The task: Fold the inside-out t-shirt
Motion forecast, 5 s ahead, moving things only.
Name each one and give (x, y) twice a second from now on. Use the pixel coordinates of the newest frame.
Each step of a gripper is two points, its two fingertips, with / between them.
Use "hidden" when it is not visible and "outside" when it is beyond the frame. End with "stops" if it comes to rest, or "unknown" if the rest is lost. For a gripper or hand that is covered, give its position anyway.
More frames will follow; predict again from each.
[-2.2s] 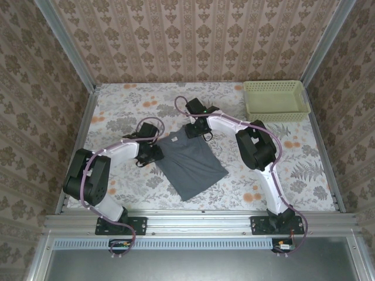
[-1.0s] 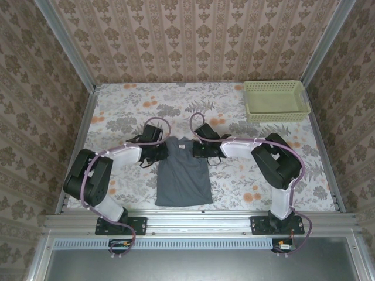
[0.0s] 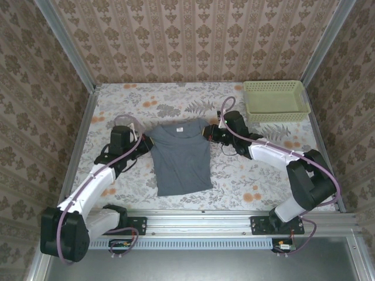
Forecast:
dark gray t-shirt: (181, 157) (183, 146) (184, 150) (184, 149) (185, 148) (185, 147) (181, 145) (173, 143) (172, 142) (159, 140) (147, 137)
robot's left gripper: (151, 141)/(151, 141) (148, 99)/(148, 99) (160, 151)/(161, 151) (154, 147)/(154, 147) (147, 147)/(156, 144) (162, 151)/(171, 150) (155, 155)/(159, 154) (132, 141)/(141, 137) (154, 148)/(169, 146) (153, 150)/(169, 148) (147, 142)/(167, 140)
robot's right gripper: (204, 131)/(204, 131) (204, 89)/(205, 89) (209, 143)/(210, 143) (202, 128)/(203, 128) (204, 131)/(215, 132) (201, 142)/(213, 141) (209, 146)/(215, 147) (191, 140)/(199, 142) (217, 139)/(231, 140) (225, 146)/(241, 147) (226, 144)/(242, 146)

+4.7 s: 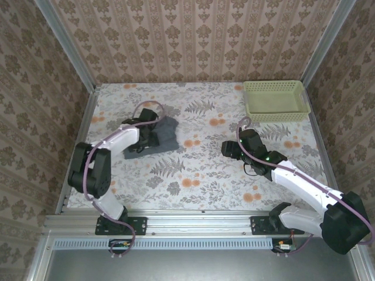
dark gray t-shirt: (151, 138) (145, 136) (135, 129) (124, 118) (115, 108) stops
robot's left gripper: (136, 147)/(153, 144) (143, 148)/(164, 145) (127, 141)/(146, 137) (112, 122)/(131, 122) (101, 108)/(120, 111) (108, 102)/(131, 103) (101, 132)/(123, 127) (108, 136)/(129, 134) (112, 133)/(132, 132) (109, 134)/(129, 132) (108, 134)/(129, 132)
robot's right gripper: (226, 145)/(241, 147) (226, 144)/(242, 146) (227, 145)/(243, 147) (231, 146)/(247, 148) (236, 147)/(253, 150) (258, 127)/(279, 133) (266, 128)/(289, 135) (258, 134)/(280, 137) (253, 128)/(274, 129) stops

